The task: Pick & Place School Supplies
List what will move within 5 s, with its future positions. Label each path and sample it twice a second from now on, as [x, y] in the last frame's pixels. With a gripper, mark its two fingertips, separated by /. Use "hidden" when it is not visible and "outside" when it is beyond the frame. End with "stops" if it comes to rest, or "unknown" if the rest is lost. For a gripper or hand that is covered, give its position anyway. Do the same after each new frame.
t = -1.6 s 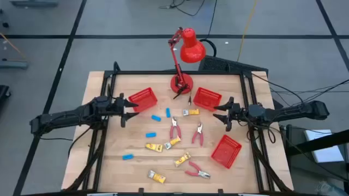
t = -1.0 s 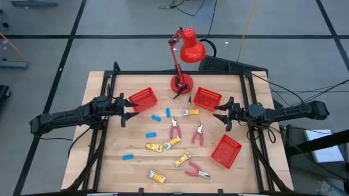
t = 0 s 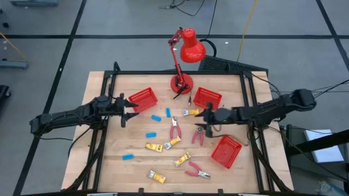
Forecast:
robot's right gripper: [193, 124]/[194, 117] [189, 122]/[189, 115] [190, 115]/[190, 108] [187, 119]/[187, 111] [186, 116]/[186, 108] [187, 113]/[187, 105] [187, 115]/[187, 107] [185, 118]/[185, 116] [182, 114]/[183, 112] [194, 98]/[195, 95] [205, 96]/[205, 94]

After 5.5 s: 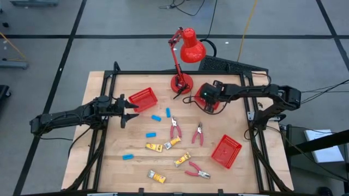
yellow glue tube: [172, 143] [172, 143] [172, 143] [172, 143] [172, 143] [172, 143] [172, 143] [170, 145] [173, 136] [189, 112] [205, 97]
robot's right gripper: [207, 97]/[208, 95] [199, 101]/[202, 93] [180, 131]/[179, 122] [174, 145]/[172, 135] [177, 147]/[175, 137] [176, 146]/[175, 137] [175, 147]/[174, 141] [172, 147]/[172, 145] [168, 138]/[168, 136] [192, 109]/[193, 107] [205, 98]/[206, 96]

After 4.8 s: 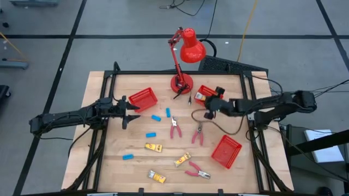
yellow glue tube: [203, 98] [209, 96] [210, 96] hidden hidden [208, 98] stops
blue eraser: [156, 118] [156, 118] [156, 118] [156, 118] [156, 118] [156, 118] [156, 118] hidden hidden hidden [155, 126]
robot's left gripper: [140, 109]/[141, 116] [140, 109]/[141, 116] [140, 109]/[141, 116] [140, 109]/[141, 116] [145, 111]/[146, 118] [156, 113]/[155, 121] [157, 117]/[156, 124] [157, 121]/[156, 122] [159, 118]/[159, 118] [155, 123]/[155, 124] [158, 120]/[155, 127]
robot's right gripper: [203, 99]/[204, 97] [209, 99]/[210, 97] [210, 98]/[211, 96] [203, 100]/[206, 93] [190, 109]/[191, 100] [192, 123]/[192, 113] [194, 127]/[194, 117] stops

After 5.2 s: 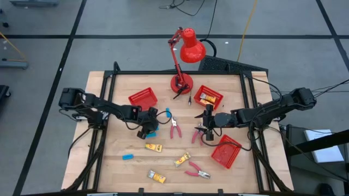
blue eraser: [155, 126] [157, 126] hidden [147, 103] [146, 100] hidden hidden [147, 101] stops
robot's left gripper: [157, 122]/[154, 130] [156, 125]/[155, 127] [157, 118]/[156, 119] [150, 104]/[151, 105] [145, 96]/[145, 97] [147, 95]/[148, 102] [158, 110]/[156, 117] [153, 126]/[151, 133] [152, 131]/[151, 138] [152, 132]/[152, 138] [152, 134]/[152, 135]

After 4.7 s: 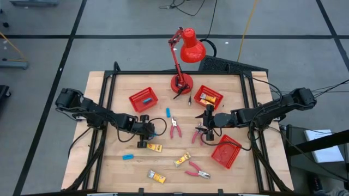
blue eraser: [151, 134] [152, 134] [149, 121] [146, 108] [143, 97] [145, 103] [145, 105] hidden hidden hidden hidden
robot's left gripper: [152, 133]/[152, 136] [152, 133]/[152, 135] [153, 128]/[153, 130] [148, 109]/[149, 110] [144, 97]/[144, 99] [143, 95]/[146, 101] [153, 107]/[153, 114] [160, 112]/[159, 118] [167, 111]/[165, 116] [168, 109]/[165, 114] [170, 109]/[166, 114]

